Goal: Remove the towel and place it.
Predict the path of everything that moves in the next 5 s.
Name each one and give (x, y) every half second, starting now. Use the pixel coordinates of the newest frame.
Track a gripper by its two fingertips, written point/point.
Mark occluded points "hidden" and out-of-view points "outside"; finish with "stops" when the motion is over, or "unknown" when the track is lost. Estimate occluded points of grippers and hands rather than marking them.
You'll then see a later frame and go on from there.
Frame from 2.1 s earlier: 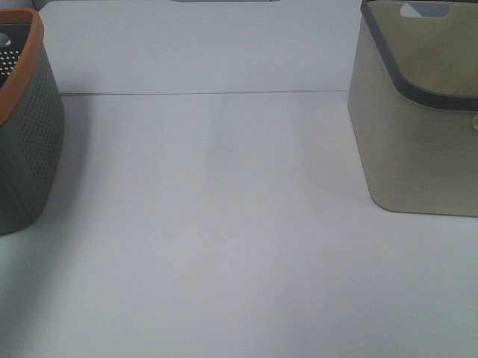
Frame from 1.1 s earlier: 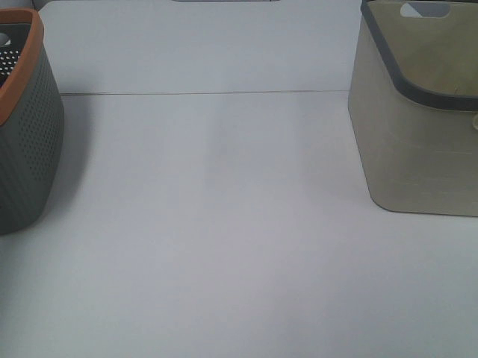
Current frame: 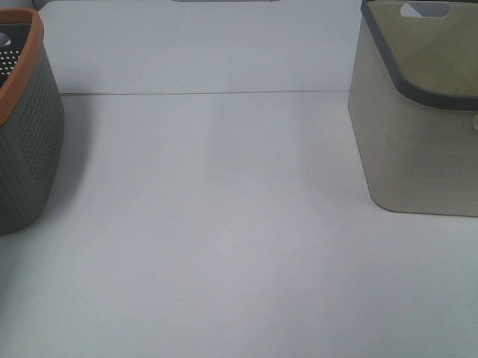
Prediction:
brown towel: (1, 81) (1, 81) (1, 81) (1, 81) (1, 81) (1, 81) hidden hidden (78, 54) (152, 62) (226, 70)

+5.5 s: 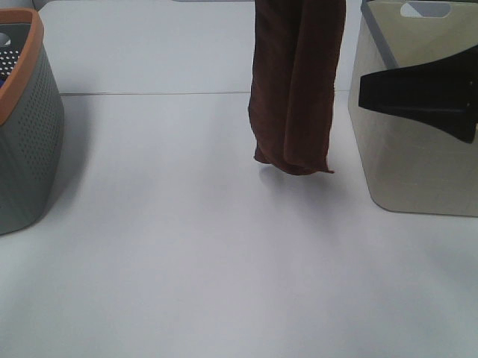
brown towel: (295, 78) (298, 78) (298, 80) (298, 81) (302, 81) (294, 85) (267, 86) (254, 72) (240, 58) (234, 49) (236, 46)
right gripper: (359, 95)/(361, 87) (335, 117)/(337, 109) (311, 145)/(312, 137) (294, 160)/(295, 153) (292, 152)/(293, 144) (302, 155)/(303, 149) (323, 137)/(324, 131) outside outside outside outside

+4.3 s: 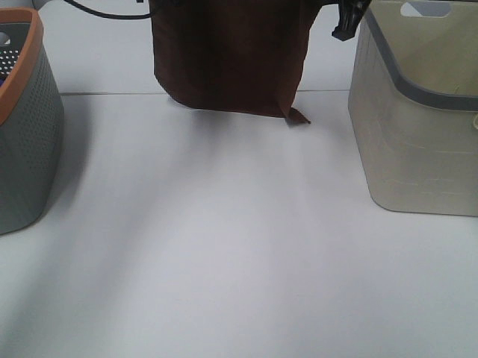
brown towel: (233, 51) (235, 48) (238, 45) (240, 74) (236, 110) (231, 134) (230, 149) (229, 170) (233, 191) (232, 194) (231, 197)
left gripper: outside outside outside outside (146, 124)/(150, 122) (137, 153)/(141, 151) (132, 186)/(135, 184) (125, 215)/(129, 212) (124, 225)/(127, 222) (137, 204)/(141, 201) (151, 183)/(155, 181)
right gripper: outside outside outside outside (320, 105)/(317, 102) (318, 141)/(315, 138) (320, 186)/(317, 182) (326, 222)/(323, 218) (339, 254)/(336, 250) (333, 227)/(329, 223) (327, 199)/(322, 196)

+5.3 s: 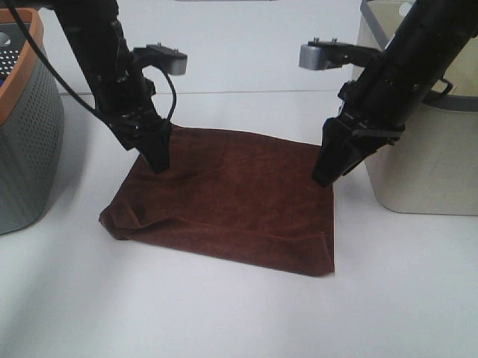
left gripper: (158, 172)/(163, 170) (158, 78)/(164, 74) outside outside outside outside outside outside outside outside outside
right gripper: (323, 185)/(318, 181) (337, 57)/(332, 51) outside outside outside outside outside outside outside outside outside

